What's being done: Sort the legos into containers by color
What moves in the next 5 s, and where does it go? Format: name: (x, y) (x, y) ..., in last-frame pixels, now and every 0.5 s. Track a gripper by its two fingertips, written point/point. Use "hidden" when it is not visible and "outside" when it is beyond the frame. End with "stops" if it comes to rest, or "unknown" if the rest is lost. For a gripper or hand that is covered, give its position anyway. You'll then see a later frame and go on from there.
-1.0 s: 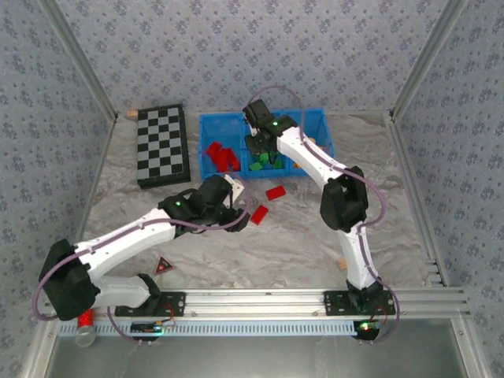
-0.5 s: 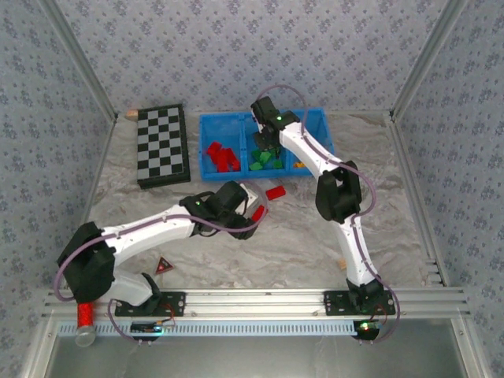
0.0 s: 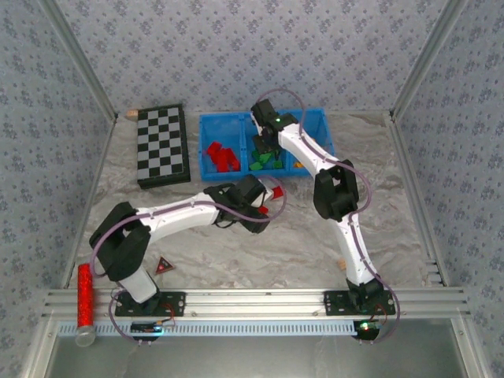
red lego brick: (259, 214) hidden hidden hidden hidden hidden hidden hidden hidden (232, 139) (232, 139)
robot's left gripper: (248, 210)/(263, 222) (254, 208)/(268, 221) (253, 210)/(266, 221) (255, 214)/(262, 219) (245, 202)/(252, 206) (217, 148)/(225, 150) (222, 139)/(229, 140) (223, 140)/(234, 140) (221, 134)/(233, 135) (237, 158)/(250, 164) (260, 179)/(272, 189)
robot's right gripper: (263, 147)/(271, 144) (261, 147)/(272, 142) (255, 136)/(268, 131) (265, 137)/(280, 131) (284, 148)/(311, 141) (293, 170)/(322, 167) (286, 186)/(314, 182) (282, 190)/(309, 185) (281, 189)/(308, 184) (288, 189)/(317, 184) (306, 196)/(335, 195)

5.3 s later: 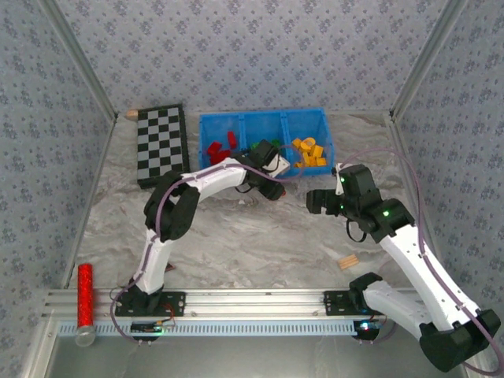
red lego brick: (276, 193) hidden (270, 196) hidden hidden hidden (222, 140) stops
robot's left gripper: (267, 183)/(278, 193) (275, 188)/(286, 197) (270, 192)/(276, 196) (246, 186)/(253, 189) (218, 139)/(226, 139) (218, 145)/(226, 144) (216, 140)/(228, 140) (152, 143)/(174, 142) (128, 195)/(151, 188) (144, 184)/(170, 181) (143, 184)/(170, 181)
robot's right gripper: (312, 198)/(342, 197) (318, 200)/(347, 202) (318, 200)/(348, 201) (317, 196)/(346, 198) (317, 195)/(346, 197) (317, 196)/(346, 198) (316, 196)/(345, 198) (318, 190)/(347, 191) (317, 190)/(346, 189) (339, 194)/(369, 197) (333, 189)/(359, 189)

